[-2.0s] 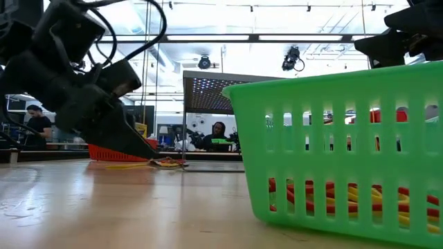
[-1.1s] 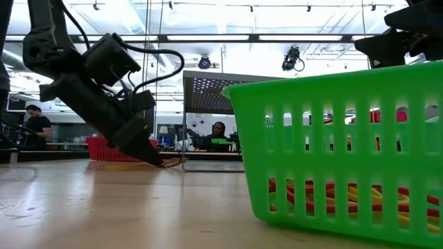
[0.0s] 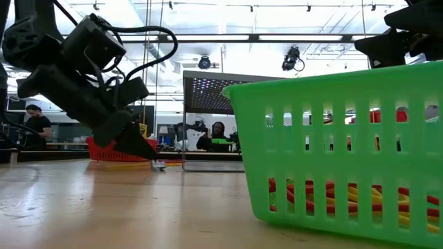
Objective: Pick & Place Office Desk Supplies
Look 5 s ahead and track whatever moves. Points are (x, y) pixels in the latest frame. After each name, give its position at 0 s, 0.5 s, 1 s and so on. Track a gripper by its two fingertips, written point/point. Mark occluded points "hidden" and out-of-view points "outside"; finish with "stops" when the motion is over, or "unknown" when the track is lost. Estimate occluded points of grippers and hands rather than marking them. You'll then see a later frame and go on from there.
yellow cord: (144, 165) (144, 165) (144, 165) (141, 147) (139, 129) (151, 48) (214, 7) (307, 32) (321, 47) (333, 64) (339, 93)
robot's left gripper: (157, 158)/(157, 158) (152, 163)/(155, 168) (151, 174)/(153, 175) (152, 159)/(152, 159) (155, 109)/(155, 109) (159, 4)/(159, 3) outside outside (326, 39)/(326, 38) (333, 46)/(312, 14) (327, 99)/(315, 79)

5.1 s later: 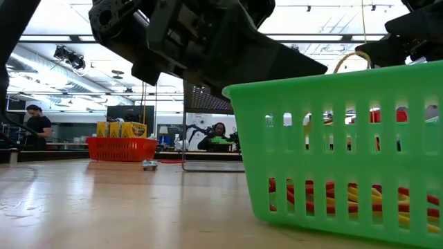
yellow cord: (339, 100) (336, 133) (336, 135) (339, 135) (341, 135) stops
robot's left gripper: (328, 96)/(318, 77) (318, 118)/(317, 112) (313, 111)/(312, 108) (306, 122)/(305, 125) (338, 76)/(338, 75) outside outside (188, 48)/(193, 45) (152, 81)/(160, 85) (158, 121)/(164, 124) (171, 141)/(176, 141)
robot's right gripper: (383, 29)/(355, 52) (383, 29)/(355, 52) (384, 29)/(355, 52) (383, 29)/(355, 52) (383, 30)/(355, 55) (383, 47)/(355, 70) stops

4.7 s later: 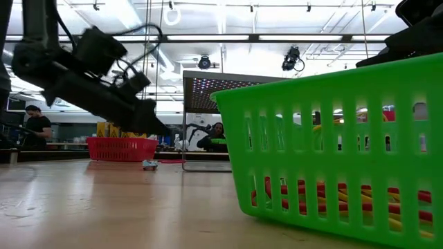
red cord: (170, 161) (170, 161) (170, 161) (170, 161) (170, 161) (170, 161) (170, 161) (170, 161) (170, 160) (170, 160) (168, 148)
robot's left gripper: (164, 131)/(170, 132) (174, 146)/(180, 147) (172, 156)/(177, 158) (173, 167)/(177, 169) (177, 166)/(177, 166) (172, 158)/(172, 158) (171, 154)/(175, 157) (171, 160)/(174, 162) (173, 164)/(173, 164) (172, 164)/(172, 164) (172, 138)/(172, 138)

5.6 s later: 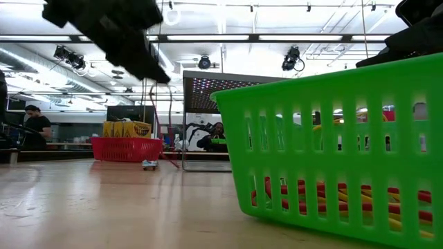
red cord: (163, 124) (191, 50) (282, 12) (349, 24) (327, 84) (283, 149) (276, 167) stops
robot's left gripper: (168, 83)/(168, 83) outside outside outside outside outside outside outside (198, 70)/(186, 57) (155, 121)/(148, 114) (154, 123)/(146, 117)
robot's right gripper: (383, 45)/(355, 68) (383, 45)/(355, 68) (383, 44)/(355, 67) (384, 49)/(355, 70) (384, 49)/(355, 70) (384, 49)/(355, 70) (384, 52)/(356, 73) (384, 54)/(356, 74) (379, 52)/(354, 74) (344, 65)/(329, 83) (332, 128)/(332, 128)

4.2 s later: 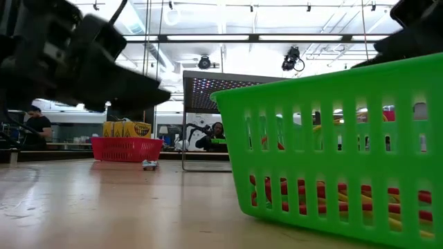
gray perforated metal rack: (246, 119) (246, 119) (246, 119) (245, 119) (243, 119) (225, 119) (223, 119) (223, 119) (224, 120) (229, 122) (233, 123)
robot's left gripper: (172, 96)/(161, 86) (154, 123)/(147, 117) (154, 123)/(146, 117) (153, 123)/(146, 117) (153, 123)/(146, 118) (153, 124)/(146, 118) (151, 125)/(142, 119) (162, 116)/(152, 109) (174, 136)/(169, 135) (181, 138)/(178, 138) (184, 140)/(181, 139)
robot's right gripper: (372, 50)/(350, 72) (336, 108)/(329, 113) (333, 129)/(333, 129) (339, 127)/(339, 127) (314, 136)/(314, 136) (291, 136)/(291, 136) (295, 142)/(295, 142) (300, 143)/(300, 143) (277, 132)/(277, 132) (279, 135)/(279, 135) (277, 136)/(277, 136)

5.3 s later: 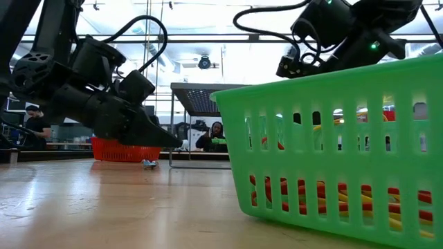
yellow cord: (343, 135) (343, 135) (343, 135) (343, 135) (343, 135) (343, 133) (322, 130) hidden hidden hidden hidden
red cord: (276, 167) (276, 167) (276, 167) (276, 167) (276, 167) (277, 165) (263, 167) hidden hidden hidden hidden
green plastic basket: (334, 151) (334, 151) (334, 151) (334, 151) (334, 151) (336, 147) (327, 148) (290, 55) (258, 25) (231, 37) (228, 66)
robot's left gripper: (182, 145)/(178, 145) (167, 143)/(156, 141) (160, 142)/(146, 140) (158, 146)/(144, 144) (157, 146)/(142, 143) (157, 145)/(143, 142) (157, 144)/(143, 141) (157, 146)/(142, 143) (156, 146)/(141, 143) (150, 145)/(132, 142) (146, 144)/(127, 140)
robot's right gripper: (277, 135)/(277, 135) (276, 123)/(276, 122) (334, 26)/(314, 34) outside/(385, 55) outside/(416, 125) outside/(398, 155) (417, 164)/(415, 164) (373, 86)/(372, 86) (304, 34)/(304, 34) (261, 41)/(261, 41) (249, 66)/(249, 66)

